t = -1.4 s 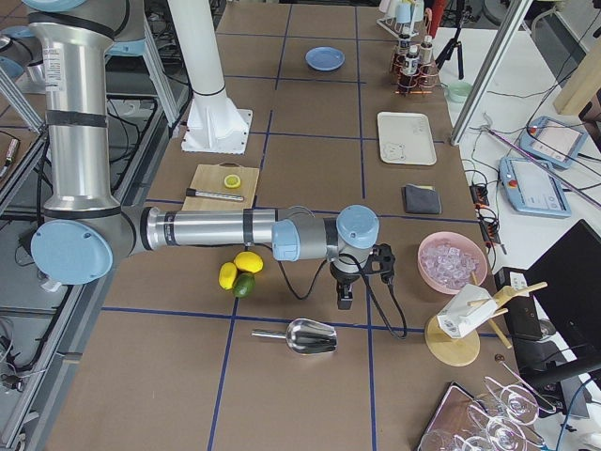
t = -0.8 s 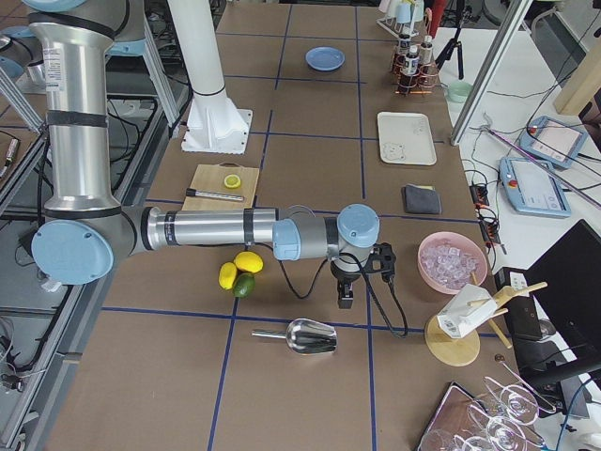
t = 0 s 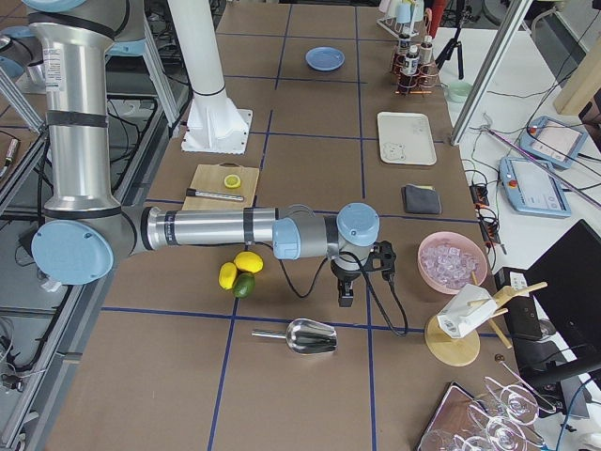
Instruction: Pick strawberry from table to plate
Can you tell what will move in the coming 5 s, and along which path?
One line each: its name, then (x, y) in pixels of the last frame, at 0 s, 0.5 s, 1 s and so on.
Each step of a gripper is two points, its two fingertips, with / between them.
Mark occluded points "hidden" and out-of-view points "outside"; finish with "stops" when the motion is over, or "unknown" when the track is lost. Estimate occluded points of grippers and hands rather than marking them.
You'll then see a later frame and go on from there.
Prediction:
blue plate: (325, 58) (325, 58) (325, 58) (325, 58) (325, 59) (328, 67) (331, 74) (333, 82) (328, 99) (322, 115) (316, 131)
robot's left gripper: outside (343, 15)/(338, 20) (337, 42)/(330, 47) (336, 48)/(329, 53) (334, 52)/(329, 56) (331, 55)/(330, 56) (337, 56)/(337, 56) (333, 75)/(333, 75) (317, 113)/(317, 113) (314, 122)/(314, 122) (314, 122)/(314, 122)
robot's right gripper: (340, 268)/(342, 300) (340, 263)/(342, 295) (340, 258)/(342, 289) stops

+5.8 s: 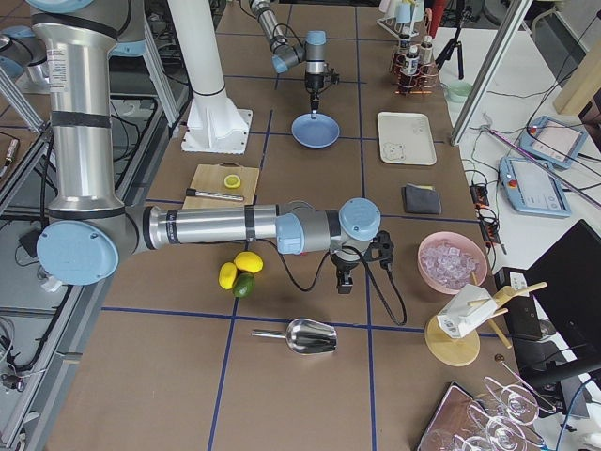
red strawberry: (301, 251) (301, 251) (301, 251) hidden hidden hidden hidden hidden hidden hidden (319, 136)
robot's left gripper: (314, 120)/(314, 120) (313, 116)/(314, 118) (315, 108)/(316, 109) (320, 104)/(322, 105) (322, 102)/(324, 104) (323, 102)/(324, 103) (322, 102)/(324, 104) (322, 102)/(324, 103) (325, 94)/(327, 95) (335, 72)/(334, 74) (340, 56)/(337, 61)
robot's right gripper: (338, 255)/(340, 286) (338, 253)/(341, 284) (333, 234)/(333, 262) (318, 230)/(315, 254) (309, 232)/(307, 255) (306, 240)/(304, 260) (304, 243)/(303, 259) (305, 240)/(304, 248) (317, 198)/(315, 206) (324, 149)/(321, 155) (326, 129)/(322, 134)

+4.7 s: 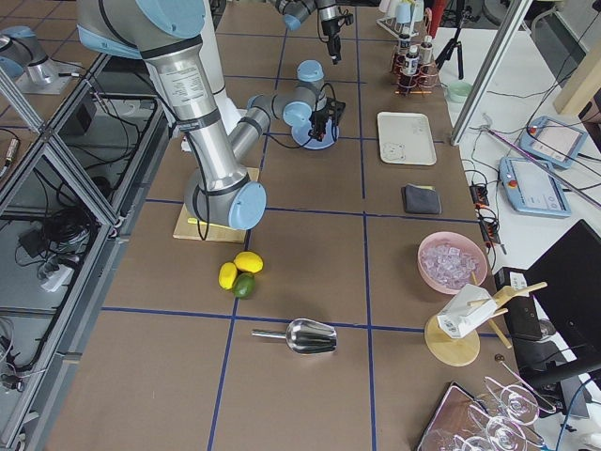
robot's left gripper: (338, 63)/(335, 66) (341, 55)/(337, 59) (341, 54)/(337, 59) (341, 55)/(337, 59) (341, 55)/(337, 59) (341, 55)/(337, 59) (341, 54)/(337, 59) (345, 44)/(340, 49) (353, 17)/(347, 23) outside/(345, 6) (339, 1)/(334, 6)
robot's right gripper: (323, 136)/(320, 142) (326, 128)/(322, 133) (320, 130)/(317, 135) (318, 131)/(315, 136) (318, 132)/(315, 137) (318, 132)/(314, 137) (321, 125)/(312, 139) (325, 122)/(315, 137) (332, 147)/(325, 166) (339, 200)/(337, 225) (337, 245)/(338, 275)

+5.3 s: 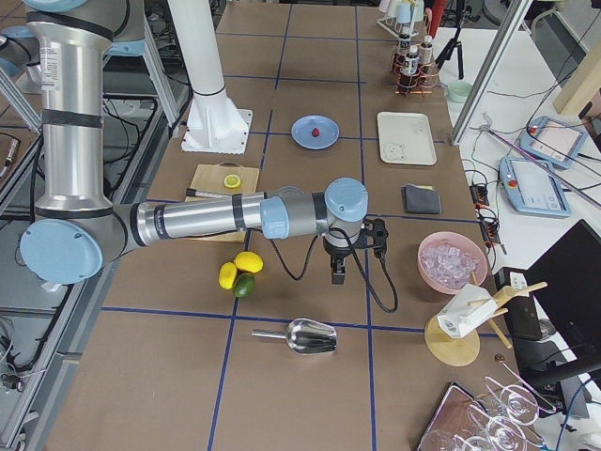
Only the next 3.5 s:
robot's right gripper: (336, 247)/(336, 278) (336, 249)/(336, 280) (336, 250)/(336, 281) (340, 253)/(340, 284) (343, 253)/(343, 284) (342, 257)/(342, 288) (341, 261)/(340, 293) (341, 263)/(339, 294)

